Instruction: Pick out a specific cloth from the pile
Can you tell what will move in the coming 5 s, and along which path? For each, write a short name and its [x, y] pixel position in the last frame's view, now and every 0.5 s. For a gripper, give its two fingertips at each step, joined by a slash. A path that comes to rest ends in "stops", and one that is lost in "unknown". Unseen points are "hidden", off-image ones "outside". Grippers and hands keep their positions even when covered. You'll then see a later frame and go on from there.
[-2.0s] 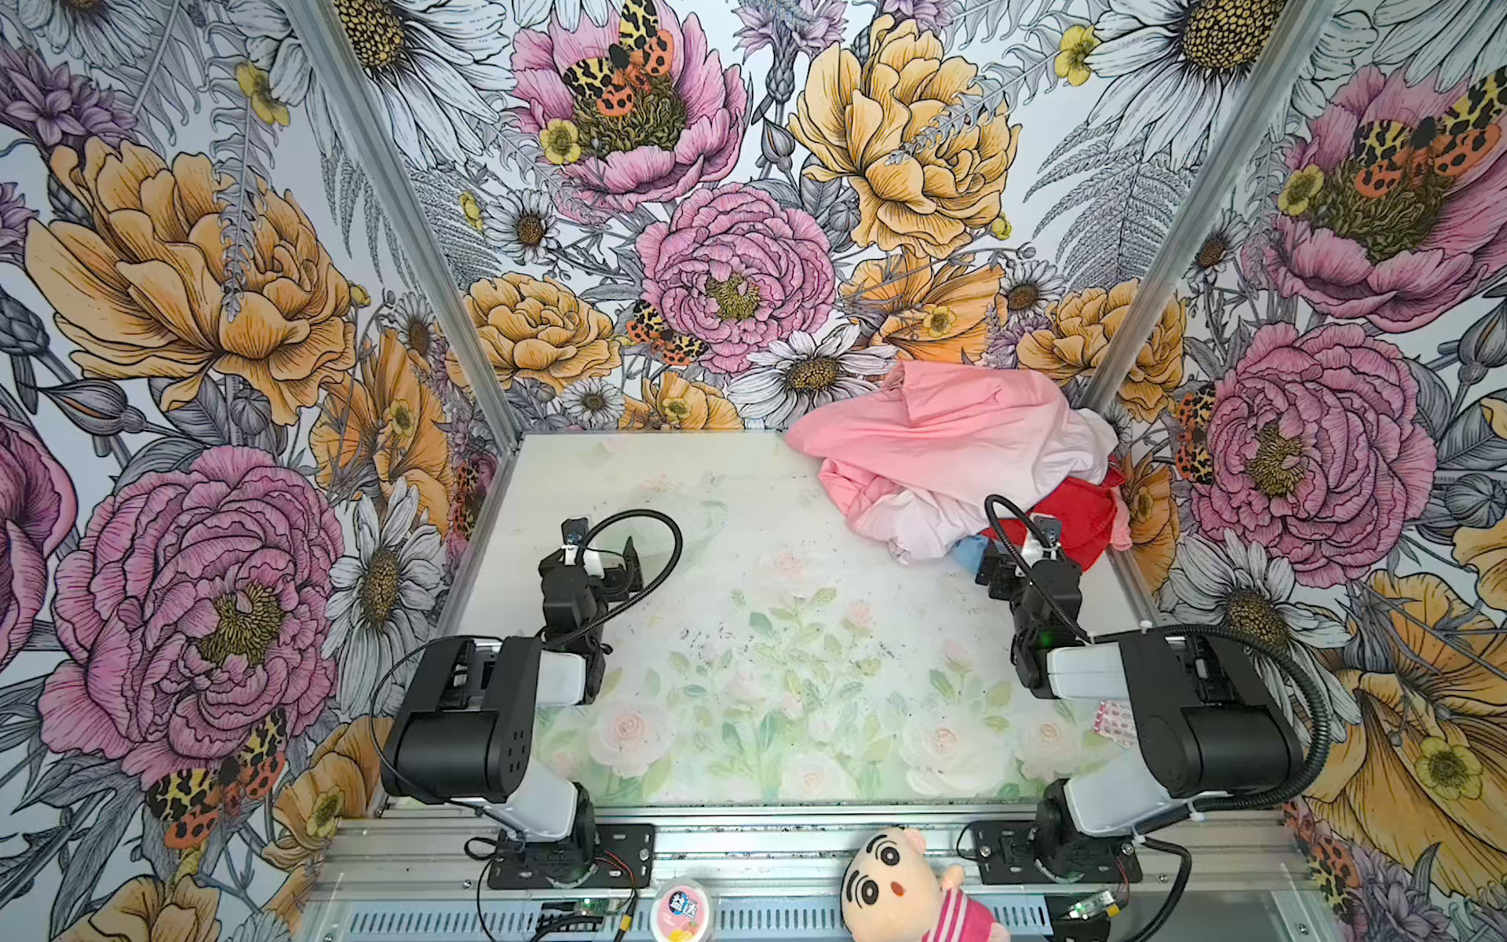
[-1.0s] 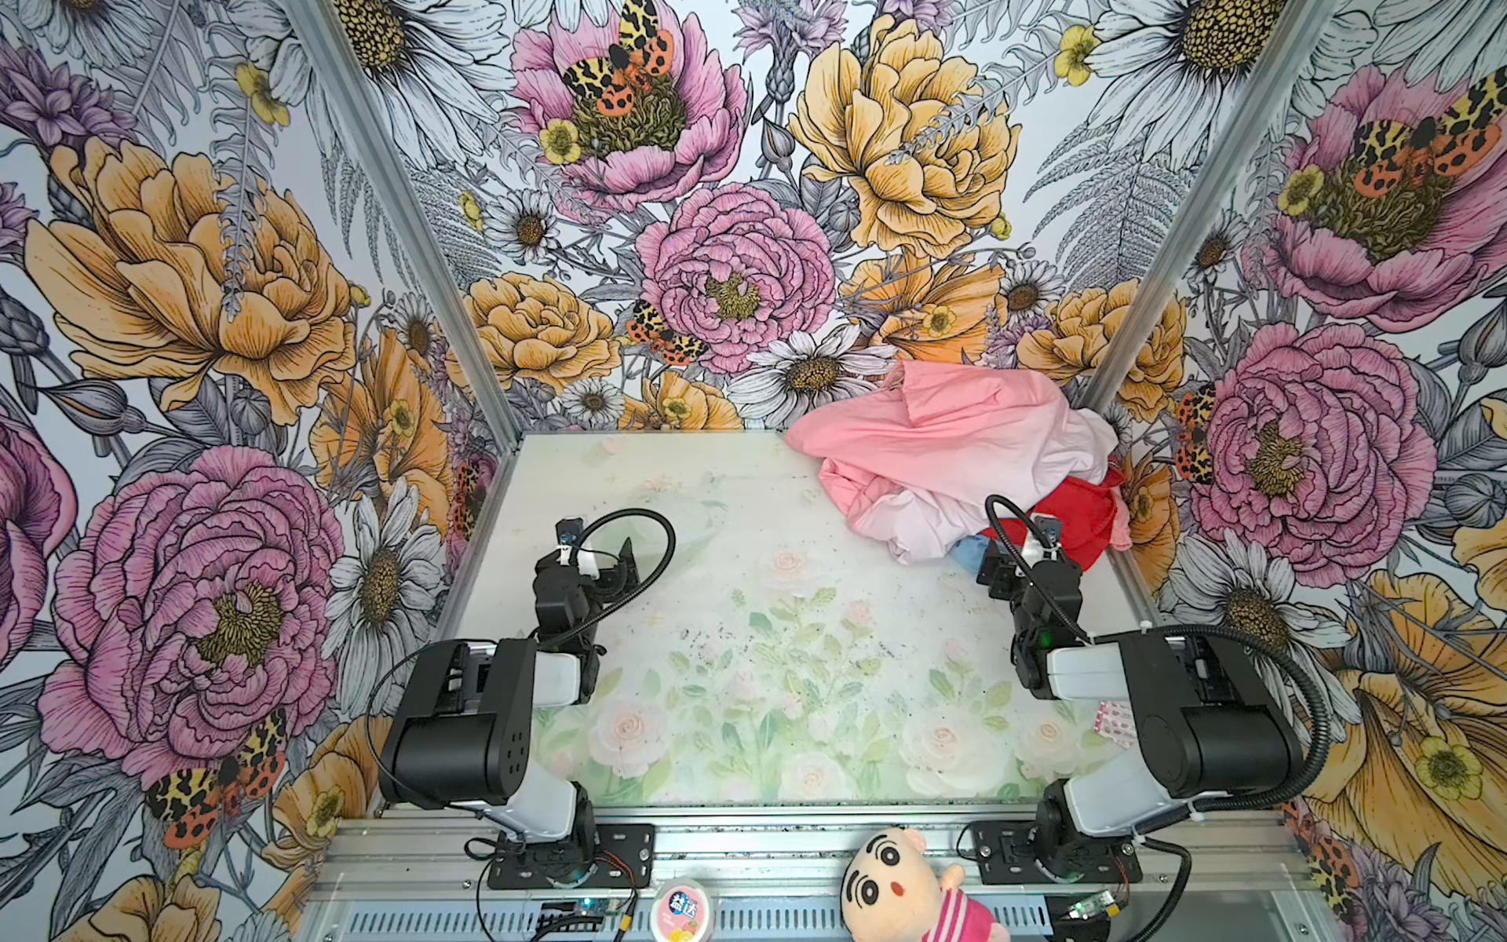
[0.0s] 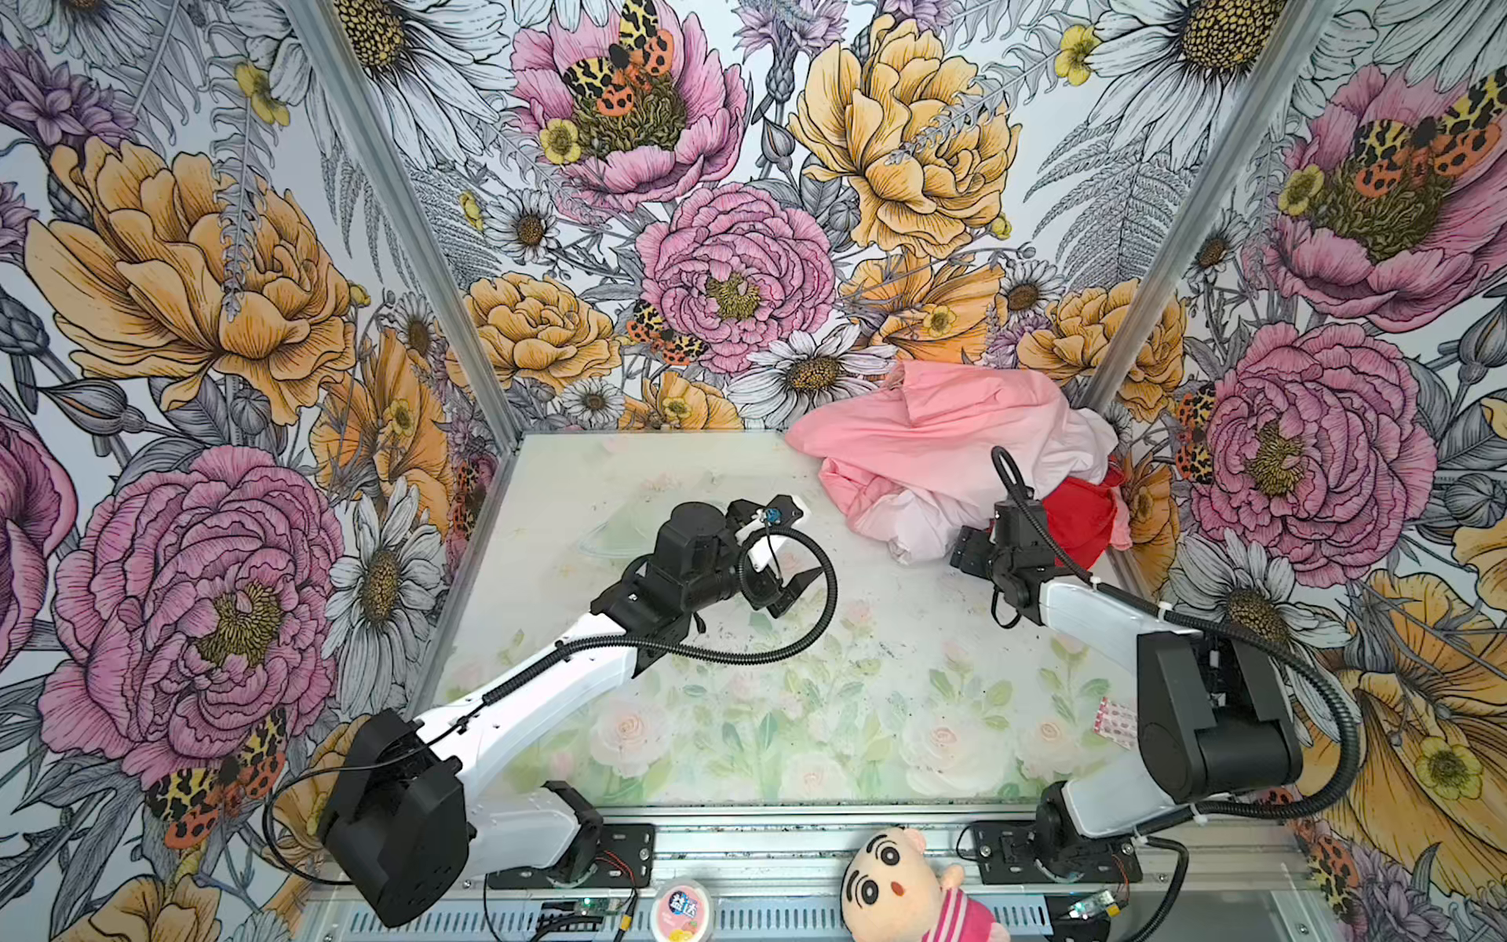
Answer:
light blue drawstring cloth: [980, 542] [983, 537] [990, 527] [989, 353] [772, 383] [724, 471] [739, 522] [738, 526] [719, 505] [698, 476] [656, 450]
red cloth: [1067, 516] [1071, 510] [1079, 499] [1051, 531] stops
robot's left gripper: [782, 514]/[822, 569] [792, 514]/[832, 571] [780, 503]/[824, 560] [738, 480]/[789, 527] [626, 432]/[692, 460] [571, 427]/[639, 442] [604, 434]/[657, 441] [750, 550]/[790, 584] [754, 564]/[787, 596] [714, 499]/[717, 501] [614, 367]/[618, 367]
robot's right gripper: [959, 539]/[1002, 553] [970, 548]/[1005, 566] [988, 535]/[990, 536] [1047, 160]/[1050, 161] [752, 258]/[753, 258] [733, 328]/[735, 328] [808, 515]/[855, 521] [857, 536]/[908, 537] [872, 564]/[923, 565] stops

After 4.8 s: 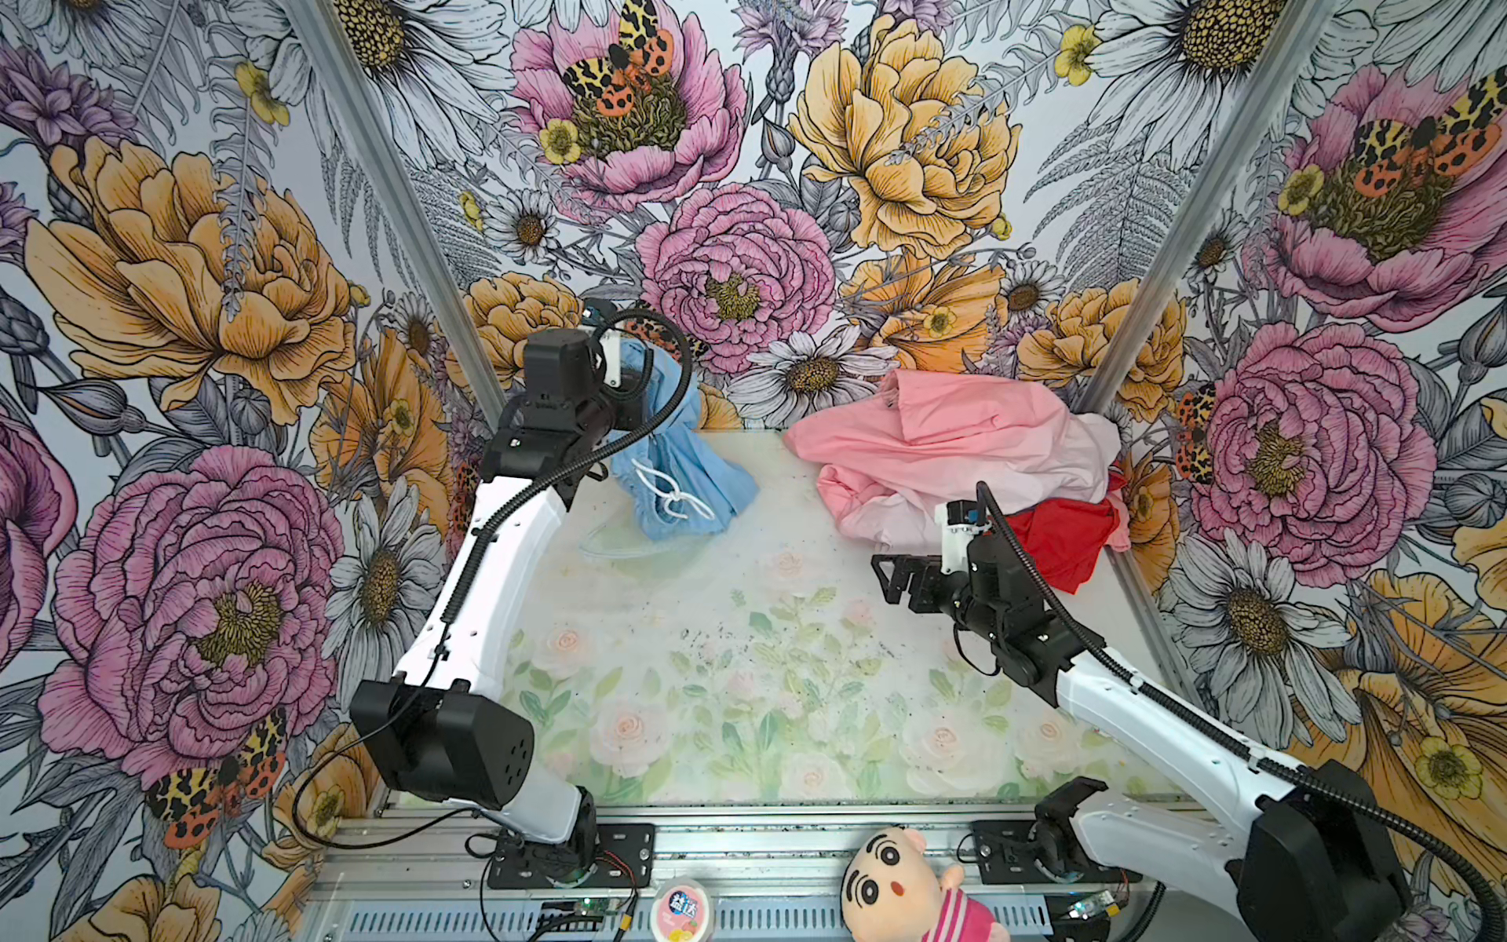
light blue drawstring cloth: [673, 455] [631, 443] [610, 443] [605, 455] [605, 502] [579, 531] [598, 518] [600, 535] [600, 537] [598, 526] [596, 519]
robot's left gripper: [629, 377]/[632, 377] [594, 338]/[598, 339] [531, 253]/[535, 253] [605, 303]/[609, 303] [541, 394]/[545, 393] [588, 426]/[591, 426] [601, 466]/[603, 466] [577, 517]/[579, 516] [554, 506]/[614, 504] [576, 597]/[627, 600] [588, 585]/[601, 587]

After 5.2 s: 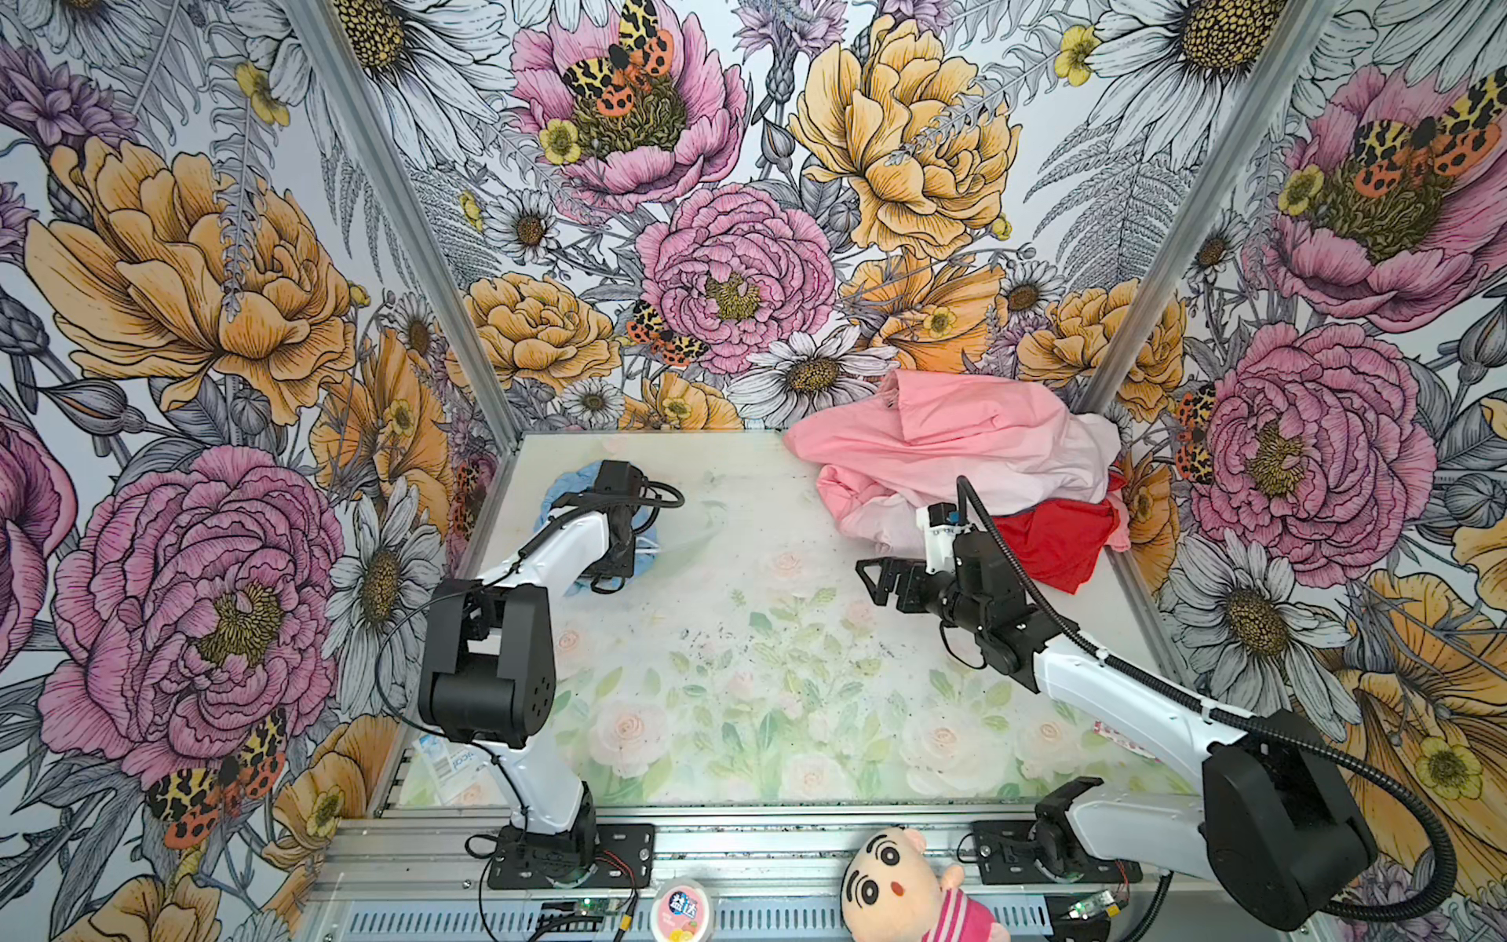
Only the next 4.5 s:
robot's left gripper: [588, 569]/[590, 569] [577, 492]/[579, 492] [580, 515]/[582, 515] [585, 490]/[590, 490] [564, 472]/[601, 468] [530, 506]/[594, 492] [527, 583]/[588, 563] [544, 572]/[603, 556] [550, 550]/[610, 536] [551, 551]/[611, 537]
robot's right gripper: [858, 565]/[903, 568] [858, 565]/[903, 568] [866, 567]/[912, 570] [869, 567]/[915, 571] [874, 568]/[922, 572] [889, 560]/[938, 564] [999, 544]/[1066, 560] [1013, 582]/[1079, 600] [999, 562]/[1061, 575] [986, 540]/[1046, 548]

